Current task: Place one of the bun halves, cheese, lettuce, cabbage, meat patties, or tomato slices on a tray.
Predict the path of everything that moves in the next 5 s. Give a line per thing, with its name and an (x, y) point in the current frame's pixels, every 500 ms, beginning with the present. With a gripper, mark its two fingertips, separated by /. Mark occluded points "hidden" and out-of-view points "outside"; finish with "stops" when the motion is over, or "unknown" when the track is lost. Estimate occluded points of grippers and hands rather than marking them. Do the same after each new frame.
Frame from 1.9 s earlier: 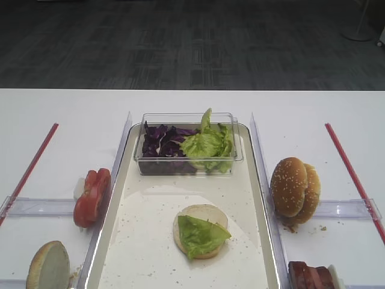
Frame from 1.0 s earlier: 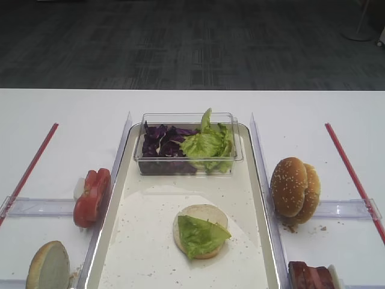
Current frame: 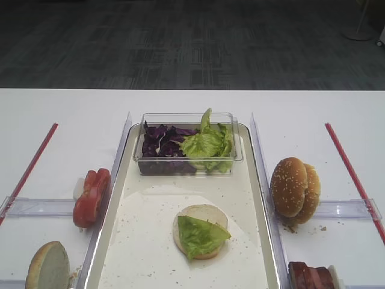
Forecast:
robot's left gripper: outside outside outside outside/(4, 172) outside/(22, 171) (53, 180)/(90, 179) (80, 187)/(118, 183) (92, 192)/(128, 189) (97, 193)/(131, 193) (101, 194)/(125, 194) (108, 195)/(115, 195)

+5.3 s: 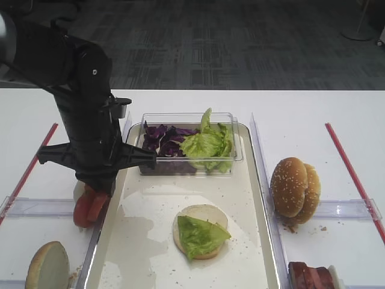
red tomato slices: (99, 194) (93, 186) (84, 172) (134, 183) (172, 188) (200, 187) (211, 193) (210, 205) (208, 217) (206, 223) (204, 223)
robot's left gripper: (110, 194)/(112, 195) (100, 186)/(102, 186) (87, 168)/(90, 169) (125, 187)/(127, 187) (206, 170)/(208, 170) (220, 168)/(222, 168) (218, 204)/(219, 203) (216, 220)/(218, 220) (212, 222)/(214, 221) (209, 221)/(212, 221) (198, 218)/(212, 214)

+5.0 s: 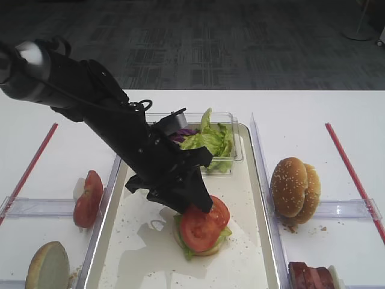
robot's left gripper: (197, 217)/(212, 213) (188, 212)/(209, 206) (186, 210)/(208, 203) (194, 178)/(216, 170) (196, 135)/(220, 125) (125, 152)/(150, 153) (83, 150)/(110, 157) (33, 139)/(61, 142) outside/(7, 135) outside/(10, 135) outside

